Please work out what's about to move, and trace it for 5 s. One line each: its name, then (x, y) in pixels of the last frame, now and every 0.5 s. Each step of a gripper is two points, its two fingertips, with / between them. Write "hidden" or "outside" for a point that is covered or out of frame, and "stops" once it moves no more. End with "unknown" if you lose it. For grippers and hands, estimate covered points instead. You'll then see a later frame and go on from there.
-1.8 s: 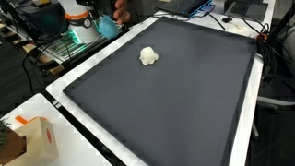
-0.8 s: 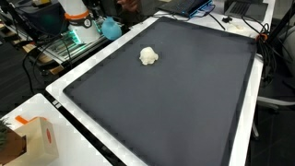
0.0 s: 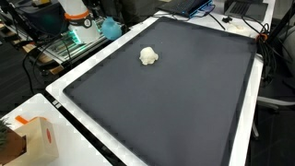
teal spoon with dark handle: (110, 24) (110, 24) (110, 24) (114, 24) (130, 29) (146, 26) (152, 28) (156, 33) (158, 42) stops
gripper: (102, 16)/(110, 9) (102, 16)/(110, 9) (102, 16)/(110, 9) (105, 18)/(111, 10) (123, 27)/(124, 16) (140, 28)/(137, 17) (145, 27)/(140, 14) (149, 39)/(146, 27) (151, 48)/(149, 37) (152, 50)/(152, 39) (152, 48)/(152, 36)

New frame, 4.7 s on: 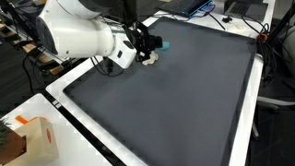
teal spoon with dark handle: (161, 45) (158, 42) (155, 38) (152, 32) (147, 28) (144, 27) (143, 26) (139, 30) (135, 36) (127, 44) (121, 50)
gripper: (153, 49)/(152, 38) (151, 46)/(152, 35) (148, 39)/(150, 28) (145, 32)/(148, 21) (141, 25)/(144, 16) (139, 22)/(141, 14) (139, 22)/(142, 14) (135, 23)/(140, 17) (132, 25)/(140, 23) (124, 33)/(134, 35) (121, 38)/(131, 42)

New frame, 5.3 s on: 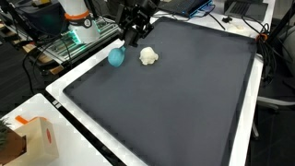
teal spoon with dark handle: (119, 53) (118, 58) (119, 61) (121, 62) (123, 58) (127, 48) (132, 35) (135, 23) (136, 13) (140, 6) (141, 6)
gripper: (120, 41)/(130, 45) (121, 46)/(130, 51) (122, 50)/(131, 55) (124, 50)/(133, 55) (125, 46)/(134, 51) (129, 33)/(138, 39) (133, 18)/(141, 23) (133, 6)/(141, 9) outside outside outside

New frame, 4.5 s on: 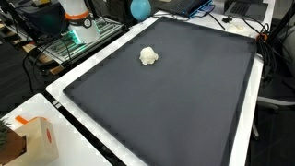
teal spoon with dark handle: (141, 6) (141, 6) (141, 6) (141, 6) (144, 7) (148, 7) (150, 11) (147, 19) (145, 29) (143, 40) (145, 47)
gripper: outside outside outside outside outside outside (142, 8)/outside (140, 20)/(140, 7) (136, 33)/(137, 20) (134, 44)/(135, 32) (137, 51)/(138, 41)

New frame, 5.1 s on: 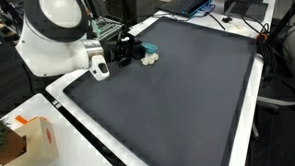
teal spoon with dark handle: (145, 49) (147, 53) (146, 53) (146, 54) (146, 55) (146, 56) (146, 56) (146, 55) (146, 51) (145, 44) (143, 36)
gripper: (138, 53)/(140, 43) (139, 57)/(141, 48) (138, 59)/(140, 50) (138, 60)/(141, 50) (137, 60)/(141, 51) (136, 61)/(140, 53) (137, 61)/(141, 53) (137, 61)/(141, 52) (137, 58)/(140, 48) (135, 50)/(139, 39) (135, 33)/(139, 22)

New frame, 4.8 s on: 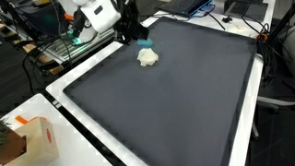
teal spoon with dark handle: (144, 40) (141, 30) (137, 21) (138, 19) (138, 17) (138, 17) (138, 27) (134, 39) (122, 50) (120, 58) (123, 63)
gripper: (135, 41)/(139, 29) (133, 24)/(138, 14) (131, 14)/(137, 7) (132, 8)/(139, 3) (133, 5)/(140, 1) (133, 5)/(140, 1) (135, 11)/(144, 9) (131, 23)/(142, 25) (121, 34)/(132, 40) (123, 45)/(132, 51) (126, 53)/(134, 58)

